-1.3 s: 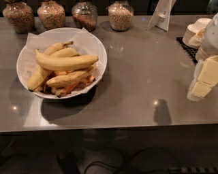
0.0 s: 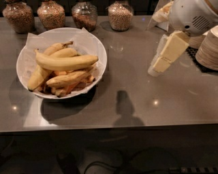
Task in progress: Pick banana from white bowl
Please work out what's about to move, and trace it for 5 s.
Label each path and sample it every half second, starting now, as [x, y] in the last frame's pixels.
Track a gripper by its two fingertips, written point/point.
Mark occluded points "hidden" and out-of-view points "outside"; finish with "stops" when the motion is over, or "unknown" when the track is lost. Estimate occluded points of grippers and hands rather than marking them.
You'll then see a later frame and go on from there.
robot gripper: [153, 73]/[154, 18] [128, 60]/[129, 7] [118, 56]/[119, 3] [110, 58]/[112, 4] [89, 59]/[90, 17] [73, 55]/[73, 34] [65, 54]/[65, 40] [60, 56]/[61, 41] [59, 58]/[60, 42] [62, 61]/[63, 43] [66, 64]/[67, 45]

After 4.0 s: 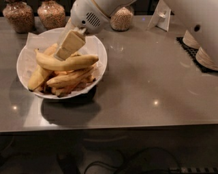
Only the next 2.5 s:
robot gripper: [59, 58]/[60, 42] [62, 61]/[63, 43] [66, 64]/[67, 45] [68, 68]/[70, 46] [66, 70]/[68, 51] [63, 71]/[66, 54]

